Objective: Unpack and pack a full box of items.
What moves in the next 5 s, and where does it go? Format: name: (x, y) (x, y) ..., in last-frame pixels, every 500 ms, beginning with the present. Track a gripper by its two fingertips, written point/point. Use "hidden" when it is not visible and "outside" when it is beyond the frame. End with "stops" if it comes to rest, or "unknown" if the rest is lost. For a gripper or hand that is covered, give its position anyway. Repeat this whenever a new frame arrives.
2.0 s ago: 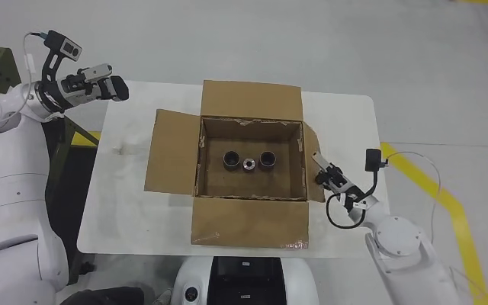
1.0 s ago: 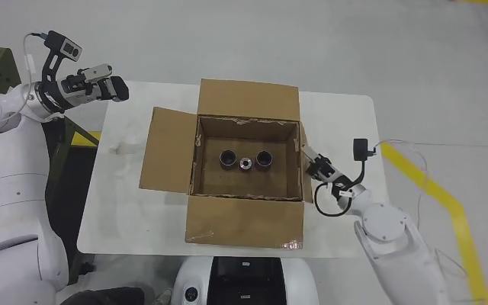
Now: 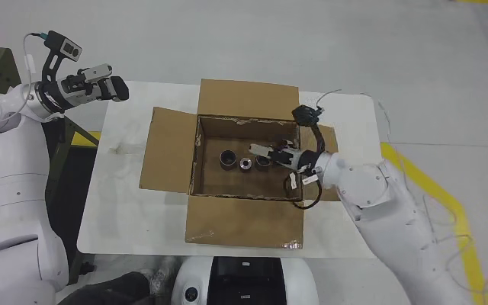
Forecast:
dark metal sleeve: (264, 160) (264, 160) (264, 160) (264, 160) (264, 160) (264, 160) (264, 160) (263, 160) (263, 159) (265, 156) (266, 150)
robot's right gripper: (250, 147)/(278, 148) (240, 162)/(274, 151) (242, 168)/(276, 148) (241, 168)/(276, 148) (242, 168)/(277, 147) (248, 166)/(283, 148) (251, 164)/(280, 150) (249, 164)/(276, 151) (254, 161)/(268, 154) (255, 157)/(269, 149) (256, 150)/(271, 143)

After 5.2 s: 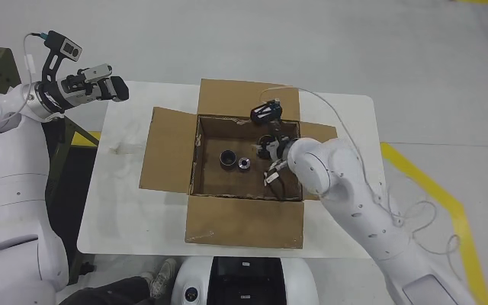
dark metal sleeve: (266, 146) (274, 140) (275, 139) (275, 139) (303, 123) (340, 133) (363, 148) (370, 166) (368, 175) (364, 179) (364, 179)
robot's right gripper: (254, 147)/(270, 139) (261, 139)/(278, 132) (263, 139)/(280, 132) (263, 139)/(281, 132) (289, 121)/(309, 116) (335, 128)/(354, 129) (358, 140)/(376, 144) (364, 159)/(380, 164) (363, 169)/(378, 174) (358, 171)/(373, 176) (358, 171)/(373, 176)

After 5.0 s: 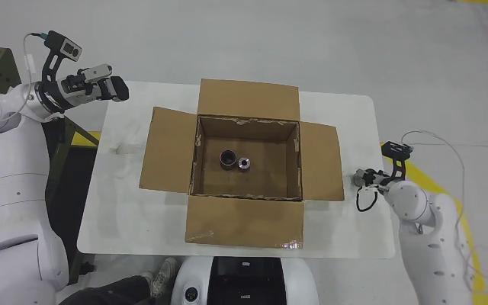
robot's right gripper: (358, 171)/(373, 176) (353, 167)/(381, 177) (361, 147)/(398, 156) (331, 129)/(372, 131) (300, 132)/(343, 124) (269, 150)/(307, 130) (245, 168)/(277, 142) (238, 176)/(265, 148) (236, 183)/(260, 152) (232, 182)/(255, 152) (229, 182)/(253, 152)

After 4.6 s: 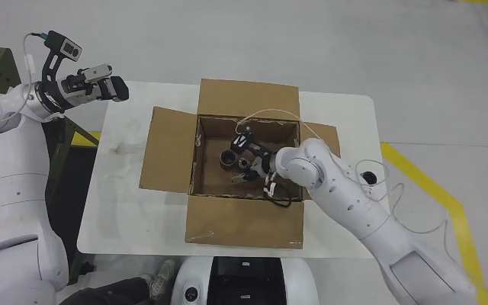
small silver metal cylinder: (244, 164) (244, 164) (244, 164) (249, 159) (253, 153) (267, 148) (296, 149) (326, 159) (356, 168) (369, 184) (369, 199)
robot's right gripper: (232, 182)/(255, 152) (229, 181)/(253, 152) (234, 171)/(245, 158) (240, 160)/(246, 154) (244, 154)/(250, 148) (255, 155)/(262, 148) (290, 145)/(298, 139) (325, 152)/(334, 148) (355, 163)/(364, 160) (365, 181)/(374, 179) (362, 200)/(371, 198)

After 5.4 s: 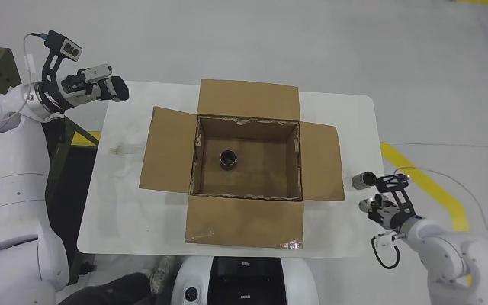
robot's right gripper: (362, 202)/(370, 201) (359, 200)/(367, 199) (359, 194)/(367, 194) (361, 193)/(369, 193) (355, 192)/(373, 192) (355, 188)/(396, 189) (354, 168)/(399, 164) (315, 154)/(357, 134) (280, 147)/(319, 119) (252, 147)/(287, 120) (231, 169)/(262, 139)

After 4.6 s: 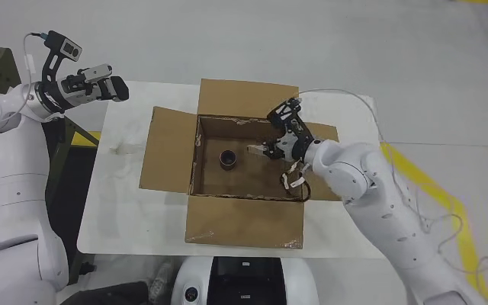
dark metal sleeve: (228, 159) (228, 159) (228, 159) (228, 159) (228, 159) (227, 154) (228, 144) (235, 133) (259, 127) (296, 126) (329, 132)
robot's right gripper: (247, 150)/(282, 123) (229, 173)/(258, 143) (225, 174)/(252, 145) (216, 176)/(241, 145) (215, 174)/(238, 147) (220, 162)/(230, 151) (219, 151)/(231, 139) (224, 143)/(237, 130) (246, 136)/(260, 123) (284, 131)/(301, 120) (323, 139)/(342, 130)

